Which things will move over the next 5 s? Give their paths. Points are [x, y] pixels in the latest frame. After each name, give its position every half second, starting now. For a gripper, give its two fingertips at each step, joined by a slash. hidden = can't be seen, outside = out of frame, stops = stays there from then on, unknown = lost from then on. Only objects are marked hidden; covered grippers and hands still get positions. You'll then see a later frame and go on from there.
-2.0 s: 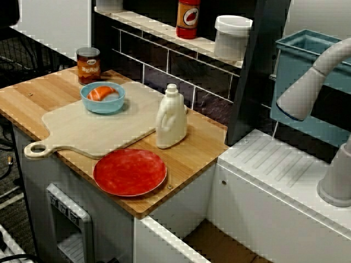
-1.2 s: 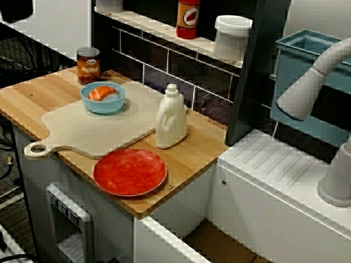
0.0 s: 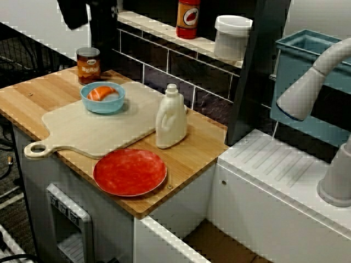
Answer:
cream plastic jug: [171, 118] [171, 118] [171, 118] [171, 118] [171, 118] [171, 118] [171, 118] [171, 118] [169, 118] [163, 116] [157, 115]
black robot gripper: [77, 28]/[103, 39] [99, 34]/[126, 48] [119, 41]/[146, 54] [141, 55]/[169, 65] [155, 70]/[179, 82] [157, 81]/[182, 94] [156, 84]/[181, 97] [154, 87]/[178, 100] [155, 91]/[179, 103] [152, 93]/[175, 105] [149, 95]/[171, 106]

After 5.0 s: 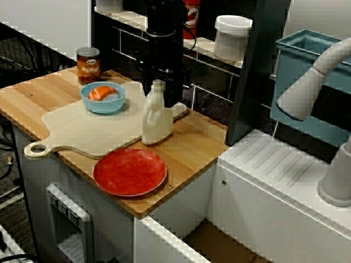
cream plastic jug: [157, 115] [145, 77] [120, 59] [85, 50] [75, 50] [73, 51] [62, 53] [52, 61] [46, 71] [48, 73] [50, 75]
black robot gripper: [149, 95]/[171, 106] [134, 57]/[158, 67] [109, 40]/[134, 48] [76, 29]/[99, 39] [67, 30]/[88, 40] [65, 32]/[85, 43] [55, 35]/[74, 46] [46, 44]/[64, 56] [41, 54]/[57, 65] [41, 55]/[59, 66] [42, 55]/[62, 66]

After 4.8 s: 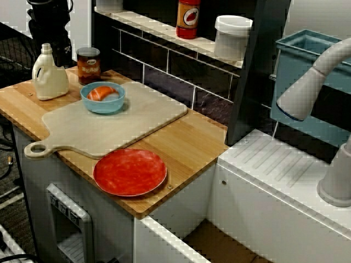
black robot gripper: [42, 55]/[62, 66] [43, 52]/[64, 63] [52, 39]/[72, 48] [60, 25]/[81, 33] [80, 36]/[102, 47] [96, 53]/[121, 67] [90, 63]/[110, 76] [89, 82]/[109, 95] [90, 83]/[110, 96] [92, 84]/[111, 97] [94, 84]/[114, 98]

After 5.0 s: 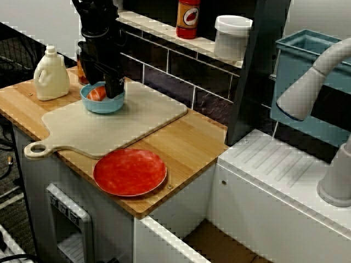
toy salmon sushi: [103, 94] [102, 95] [102, 95] [103, 81] [104, 67] [102, 62] [97, 68] [102, 87] [110, 101] [120, 117] [123, 143]
black robot gripper: [94, 84]/[114, 98] [92, 88]/[109, 100] [89, 92]/[105, 102] [89, 77]/[106, 86] [89, 61]/[107, 70] [86, 56]/[104, 65] [81, 61]/[97, 71] [86, 80]/[102, 91] [93, 94]/[109, 106] [105, 109]/[120, 123] [108, 134]/[123, 150]

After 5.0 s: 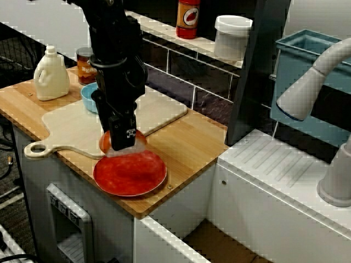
toy salmon sushi: [123, 143] [124, 154] [124, 161] [124, 162] stops
black robot gripper: [108, 134]/[123, 150] [111, 145]/[126, 161] [109, 141]/[125, 157] [99, 116]/[119, 131] [90, 90]/[112, 105] [98, 84]/[121, 97] [106, 77]/[130, 90] [112, 72]/[137, 84] [110, 78]/[133, 91] [106, 87]/[126, 101] [105, 89]/[125, 104]

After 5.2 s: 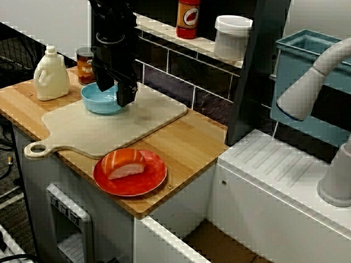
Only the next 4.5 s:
light blue bowl: [103, 98] [103, 98] [106, 98] [113, 101] [120, 103] [125, 105] stops
black robot gripper: [105, 90]/[125, 106] [107, 95]/[127, 111] [112, 103]/[133, 117] [119, 109]/[140, 123] [126, 115]/[148, 129] [132, 117]/[155, 131] [132, 107]/[155, 120] [129, 100]/[151, 114] [129, 107]/[151, 122] [132, 111]/[154, 133]

